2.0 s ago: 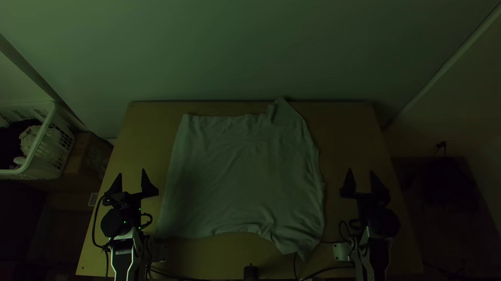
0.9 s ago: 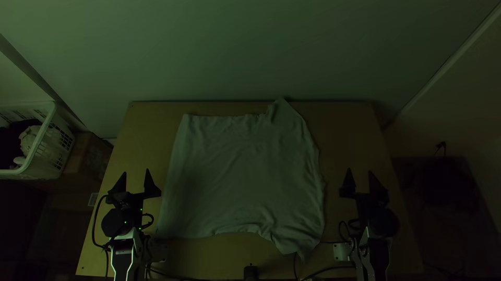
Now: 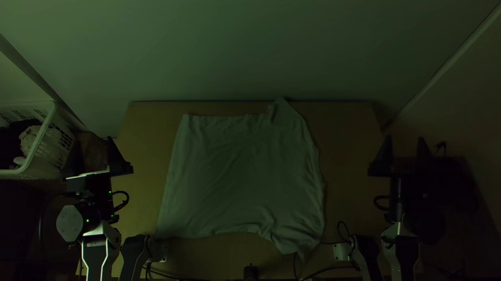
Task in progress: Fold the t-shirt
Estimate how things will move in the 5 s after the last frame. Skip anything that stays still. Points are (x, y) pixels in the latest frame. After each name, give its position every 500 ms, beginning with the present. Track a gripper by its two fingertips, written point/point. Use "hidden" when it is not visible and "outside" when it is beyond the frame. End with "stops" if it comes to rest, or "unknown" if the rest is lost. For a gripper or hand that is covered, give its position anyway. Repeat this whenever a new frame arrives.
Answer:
robot's left gripper: (82, 137)/(117, 133) (75, 80)/(109, 75) (110, 66)/(140, 64) (138, 76)/(162, 74) (157, 101)/(178, 100) (164, 112)/(183, 111) (169, 115)/(187, 114) (176, 117)/(194, 117) (174, 116)/(192, 116) (171, 117)/(189, 116) (170, 117)/(188, 117)
robot's right gripper: (387, 133)/(421, 136) (398, 79)/(433, 83) (368, 55)/(398, 57) (333, 68)/(356, 70) (321, 79)/(340, 84) (315, 87)/(333, 94) (308, 93)/(326, 99) (307, 95)/(324, 101) (299, 105)/(316, 110) (295, 111)/(312, 116) (290, 115)/(306, 119)

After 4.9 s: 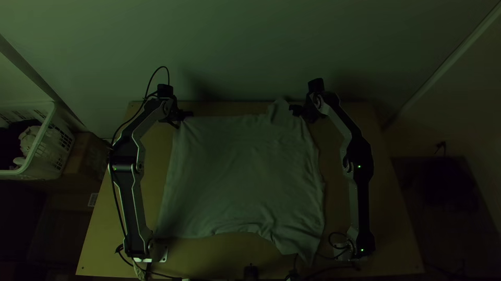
light grey t-shirt: (245, 178) (245, 178) (244, 177) (244, 177) (243, 180) (243, 185) (243, 190) stops
robot's left gripper: (170, 117)/(188, 117) (168, 116)/(186, 116) (161, 114)/(180, 113) (160, 113)/(179, 112) (160, 123)/(179, 121) (157, 129)/(176, 127) (155, 144)/(175, 142) (155, 155)/(175, 154) (154, 157)/(174, 155) (152, 152)/(172, 150) (143, 162)/(165, 164)
robot's right gripper: (290, 114)/(307, 118) (291, 116)/(308, 119) (297, 116)/(314, 120) (300, 111)/(317, 115) (301, 115)/(319, 118) (302, 128)/(321, 131) (302, 147)/(322, 149) (304, 159)/(323, 161) (304, 166)/(324, 166) (310, 162)/(332, 162) (316, 182)/(339, 183)

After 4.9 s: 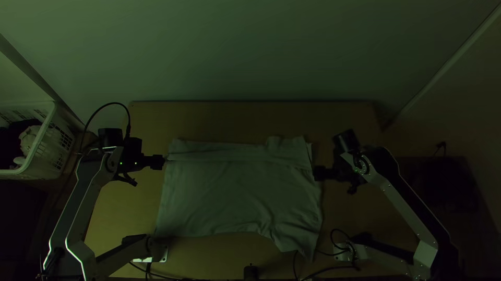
robot's left gripper: (145, 159)/(166, 161) (140, 175)/(162, 179) (139, 187)/(162, 190) (139, 190)/(161, 194) (140, 189)/(162, 192) (140, 203)/(161, 210) (142, 219)/(159, 231) (149, 221)/(162, 237) (151, 218)/(163, 235) (153, 211)/(166, 227) (145, 201)/(159, 216)
robot's right gripper: (315, 175)/(338, 176) (316, 209)/(340, 212) (314, 226)/(339, 228) (307, 234)/(331, 234) (301, 238)/(324, 236) (297, 233)/(319, 231) (296, 233)/(318, 231) (295, 232)/(317, 230) (295, 231)/(317, 229) (295, 224)/(317, 224) (300, 213)/(322, 216)

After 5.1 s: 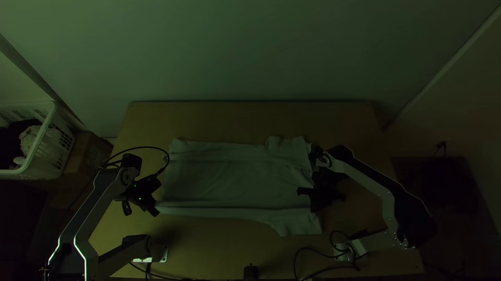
light grey t-shirt: (243, 183) (242, 174) (243, 167) (244, 165) (244, 163) (245, 161) stops
robot's left gripper: (144, 199)/(158, 214) (150, 189)/(150, 189) (158, 168)/(158, 168) (161, 154)/(161, 154) (165, 147)/(165, 147) (159, 140)/(174, 151) (157, 140)/(173, 146) (156, 145)/(170, 144) (161, 155)/(174, 152) (171, 156)/(183, 155) (189, 157)/(202, 157)
robot's right gripper: (300, 211)/(322, 214) (300, 196)/(322, 200) (301, 181)/(322, 186) (302, 166)/(322, 172) (300, 151)/(319, 157) (301, 143)/(319, 150) (301, 140)/(320, 146) (314, 122)/(333, 130) (326, 100)/(347, 109) (329, 98)/(350, 107) (330, 97)/(351, 107)

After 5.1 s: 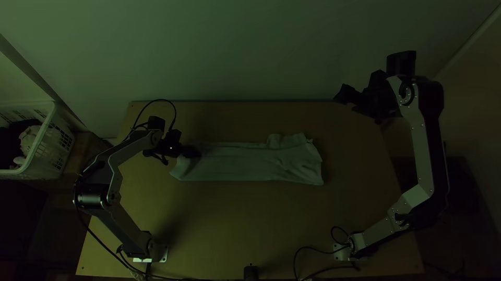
light grey t-shirt: (247, 160) (227, 159) (194, 155) (200, 154) (206, 154) (214, 154) (224, 156) (234, 158) (238, 158) stops
robot's left gripper: (190, 157)/(203, 157) (167, 159)/(182, 156) (131, 146)/(149, 144) (130, 137)/(149, 138) (144, 130)/(166, 135) (190, 132)/(209, 141) (226, 142)/(244, 152) (252, 141)/(269, 152) (239, 121)/(258, 130) (174, 81)/(200, 87) (99, 87)/(133, 88)
robot's right gripper: (330, 98)/(351, 108) (331, 101)/(352, 111) (335, 100)/(357, 109) (343, 100)/(365, 109) (349, 109)/(371, 117) (351, 116)/(373, 124) (351, 120)/(372, 128) (348, 126)/(369, 134) (349, 113)/(371, 120) (376, 83)/(406, 86) (400, 94)/(436, 95)

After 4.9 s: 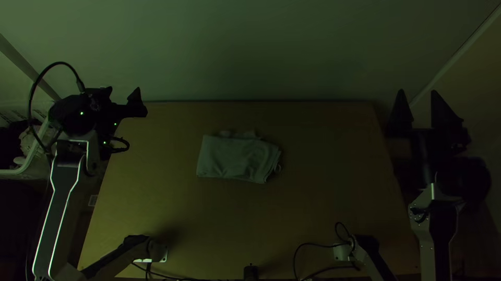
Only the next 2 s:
robot's left gripper: (111, 84)/(143, 86) (94, 124)/(126, 120) (107, 160)/(136, 156) (125, 172)/(151, 168) unknown
robot's right gripper: (399, 87)/(435, 88) (381, 130)/(414, 130) (363, 158)/(392, 158) (345, 168)/(367, 170) unknown

